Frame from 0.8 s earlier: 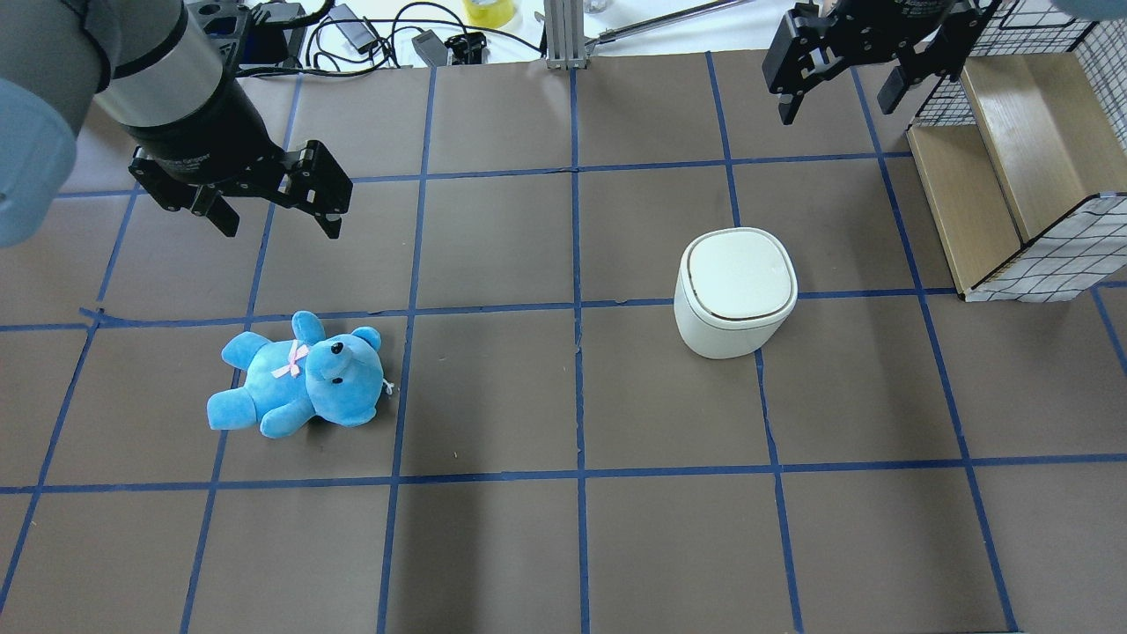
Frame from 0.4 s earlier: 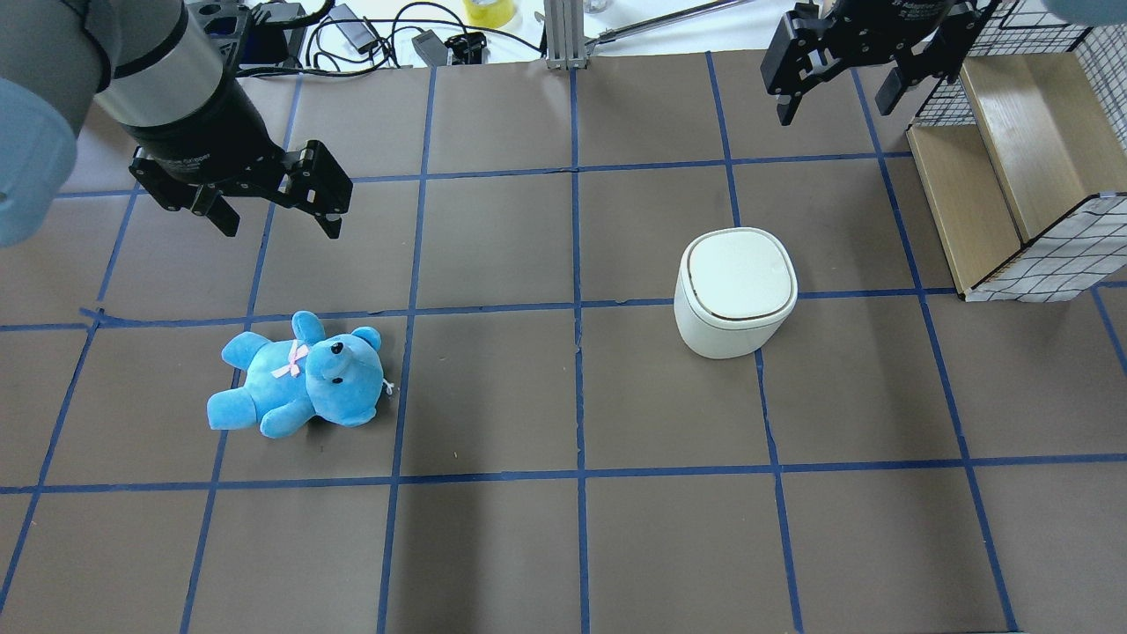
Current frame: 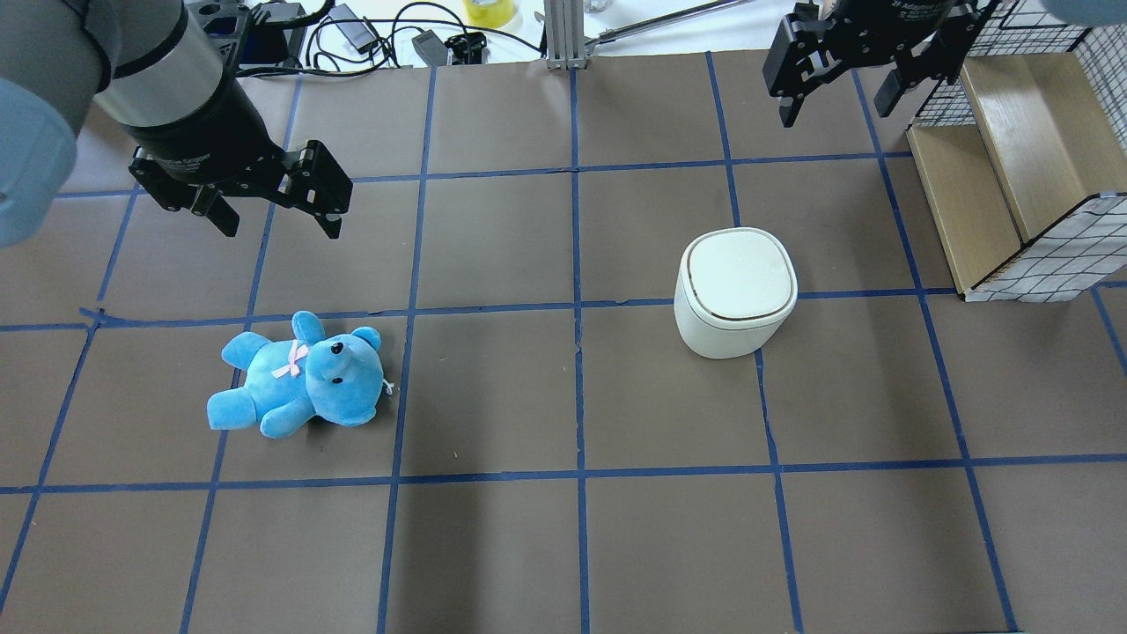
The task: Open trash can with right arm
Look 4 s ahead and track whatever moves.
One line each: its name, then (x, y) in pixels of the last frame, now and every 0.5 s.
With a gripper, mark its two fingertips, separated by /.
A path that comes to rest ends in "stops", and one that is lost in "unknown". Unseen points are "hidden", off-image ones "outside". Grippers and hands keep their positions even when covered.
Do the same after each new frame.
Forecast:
robot's right gripper: (788, 119)/(880, 110) (799, 122)/(862, 116) (823, 126)/(826, 125) (798, 170)/(799, 170) (777, 232)/(777, 232) (771, 258)/(771, 258) (768, 266)/(769, 266) (771, 234)/(791, 234) (790, 138)/(879, 134)

